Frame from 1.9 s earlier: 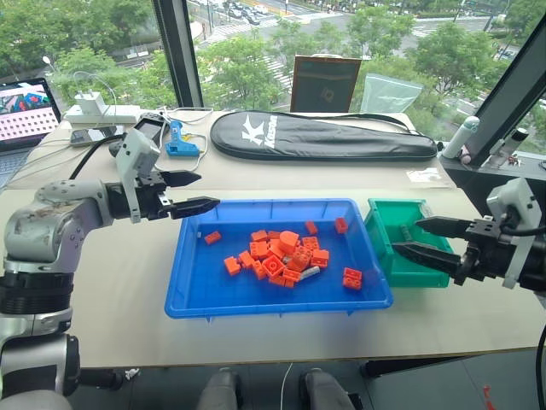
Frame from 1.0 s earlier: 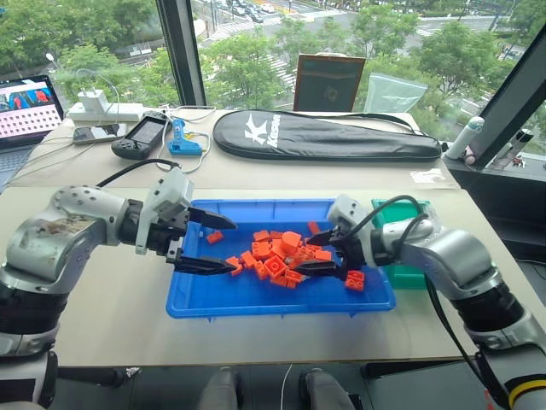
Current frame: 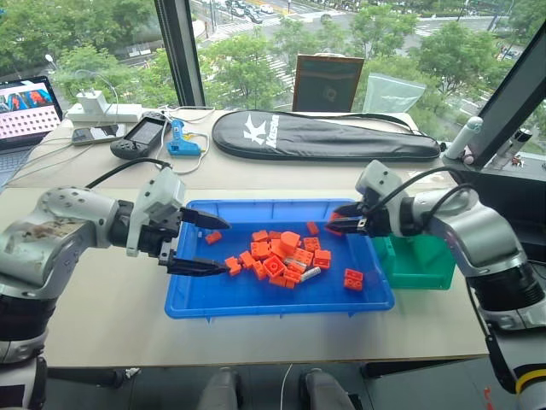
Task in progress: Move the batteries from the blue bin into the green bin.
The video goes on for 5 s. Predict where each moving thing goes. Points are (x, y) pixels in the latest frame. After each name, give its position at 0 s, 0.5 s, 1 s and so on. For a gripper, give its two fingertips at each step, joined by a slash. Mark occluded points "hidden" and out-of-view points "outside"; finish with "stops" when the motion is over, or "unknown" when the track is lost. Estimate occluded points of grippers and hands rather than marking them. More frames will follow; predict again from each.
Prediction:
grey battery: (311, 272) (311, 272) (311, 272) (310, 276) (350, 233) (421, 225) (402, 254) (402, 254) hidden hidden (402, 254)
orange square block: (336, 223) (340, 239) hidden hidden (344, 241) (340, 239) (340, 239) (340, 239) (340, 239) hidden (340, 239)
orange rounded block: (288, 242) (288, 242) (288, 242) (288, 242) (291, 242) (288, 242) (288, 242) (288, 242) (288, 242) (297, 239) (319, 232)
left gripper: (231, 226)/(230, 269) (240, 224)/(241, 265) (245, 222)/(244, 263) (244, 221)/(244, 262) (255, 213)/(255, 255) (265, 192)/(267, 233) (260, 188)/(264, 228) (224, 199)/(229, 237) (220, 198)/(227, 236) (223, 192)/(232, 230) (231, 194)/(238, 232)
right gripper: (334, 210)/(325, 225) (328, 224)/(317, 261) (312, 256)/(310, 288) (306, 269)/(306, 285) (348, 230)/(347, 238) (422, 221)/(417, 229) (423, 201)/(402, 225) (317, 202)/(308, 235) (297, 216)/(287, 245) (293, 223)/(282, 247) (310, 212)/(298, 242)

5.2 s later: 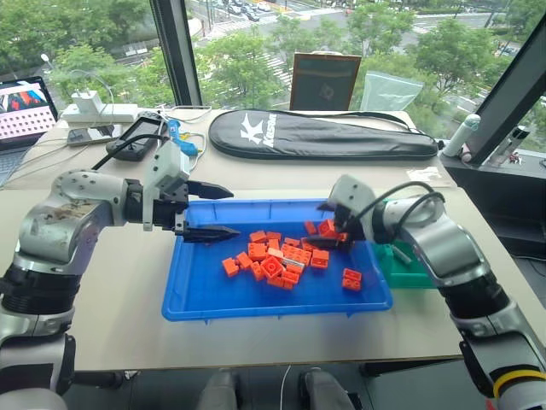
orange block: (292, 276) (292, 276) (292, 276) (300, 266) (338, 238) hidden hidden hidden hidden hidden hidden
right gripper: (317, 208)/(304, 240) (295, 251)/(290, 286) (290, 263)/(286, 296) (299, 254)/(293, 279) (338, 217)/(326, 239) (314, 226)/(303, 256) (294, 253)/(287, 277) (295, 260)/(290, 278) (298, 256)/(292, 275) (298, 256)/(291, 273) (299, 261)/(295, 267)

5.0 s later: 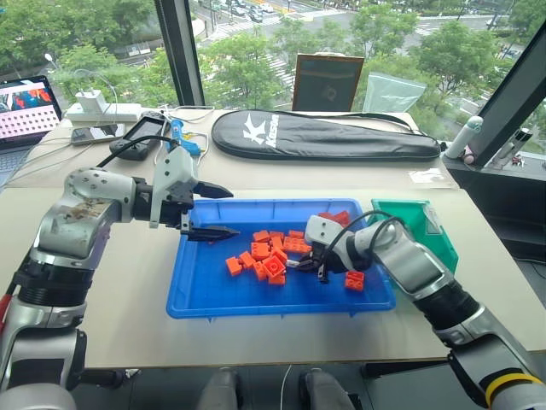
grey battery: (297, 265) (371, 231) (403, 230) (397, 240) (399, 241) (399, 242) (399, 242) (399, 242) hidden hidden hidden
orange square block: (273, 266) (273, 266) (273, 266) (273, 266) (273, 266) (276, 261) (278, 256) (280, 251) (299, 248) (317, 245) hidden
left gripper: (234, 196)/(240, 232) (253, 187)/(257, 226) (253, 188)/(257, 225) (239, 194)/(244, 231) (230, 198)/(235, 235) (229, 198)/(235, 234) (231, 197)/(237, 233) (234, 196)/(239, 232) stops
right gripper: (299, 261)/(295, 267) (374, 228)/(369, 235) (400, 198)/(385, 218) (351, 210)/(334, 239) (287, 246)/(277, 275) (278, 249)/(267, 274) (279, 245)/(268, 271) (281, 241)/(269, 268) (291, 231)/(282, 247) (300, 227)/(294, 235) (293, 242)/(287, 250)

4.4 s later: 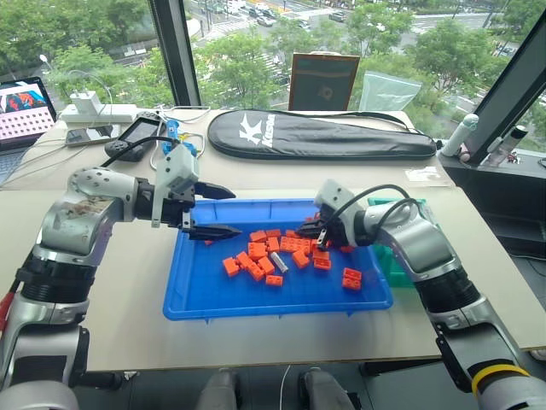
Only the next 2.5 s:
grey battery: (279, 262) (277, 264) (276, 265) (285, 255) (345, 216) (416, 220)
left gripper: (236, 196)/(241, 231) (236, 196)/(241, 231) (236, 196)/(241, 231) (238, 195)/(243, 230) (251, 184)/(258, 220) (265, 164)/(276, 199)
right gripper: (302, 224)/(295, 231) (294, 239)/(289, 247) (287, 254)/(282, 262) (292, 254)/(288, 260) (350, 217)/(346, 223) (423, 222)/(418, 229)

